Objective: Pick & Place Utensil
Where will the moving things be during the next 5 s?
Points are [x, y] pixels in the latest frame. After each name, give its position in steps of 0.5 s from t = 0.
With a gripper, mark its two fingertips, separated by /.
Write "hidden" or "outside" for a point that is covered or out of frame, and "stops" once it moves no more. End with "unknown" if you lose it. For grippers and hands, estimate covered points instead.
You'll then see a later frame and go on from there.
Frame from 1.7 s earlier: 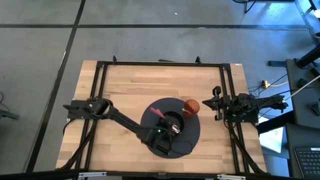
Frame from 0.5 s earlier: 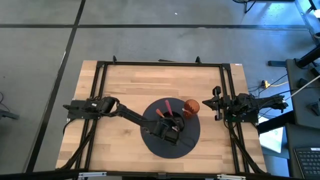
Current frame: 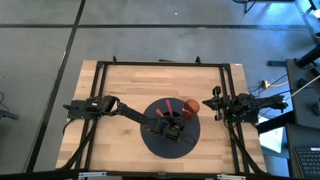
robot's left gripper: [173, 117]/[173, 117] [174, 118]/[173, 118] [174, 117]/[172, 118] [165, 108]/[164, 108] [148, 96]/[148, 96] [129, 96]/[129, 96] [120, 92]/[120, 92] [123, 100]/[123, 100] [125, 104]/[125, 104] [126, 98]/[126, 98] [127, 102]/[127, 102]
robot's right gripper: [203, 103]/[203, 102] [203, 103]/[203, 102] [203, 103]/[203, 102] [203, 103]/[203, 102] [203, 104]/[202, 103] [204, 106]/[204, 106] [204, 107]/[204, 107] [205, 109]/[205, 109] [204, 109]/[204, 109] [204, 107]/[204, 107] [202, 110]/[202, 110]

